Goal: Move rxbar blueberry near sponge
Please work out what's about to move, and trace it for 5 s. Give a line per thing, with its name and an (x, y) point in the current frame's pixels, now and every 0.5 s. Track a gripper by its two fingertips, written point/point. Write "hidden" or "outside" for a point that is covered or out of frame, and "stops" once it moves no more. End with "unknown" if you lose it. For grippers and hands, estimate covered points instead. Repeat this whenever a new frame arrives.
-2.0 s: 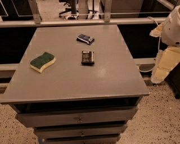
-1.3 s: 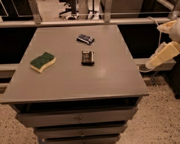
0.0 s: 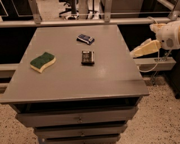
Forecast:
robot gripper with yellow fingers: (131, 55)/(150, 27) (117, 52)/(136, 28) (107, 51)/(125, 29) (103, 50)/(120, 29) (98, 49)/(114, 29) (93, 48)/(108, 29) (89, 47)/(103, 28) (85, 45)/(100, 28) (83, 45)/(97, 28) (83, 43)/(91, 32) (84, 41)/(88, 35)

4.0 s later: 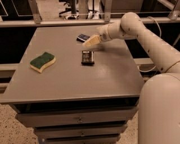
blue rxbar blueberry bar: (85, 39) (85, 39) (85, 39) (85, 37) (84, 38) (80, 41) (73, 46) (68, 52) (66, 57) (65, 60) (64, 60)
robot gripper with yellow fingers: (83, 45)/(97, 28) (83, 43)/(91, 32) (84, 41)/(88, 35) (83, 39)/(87, 32) (83, 40)/(86, 32) (80, 43)/(82, 35) (73, 49)/(75, 40) (67, 55)/(69, 46) (65, 59)/(67, 51) (64, 63)/(66, 52) (64, 69)/(68, 48)

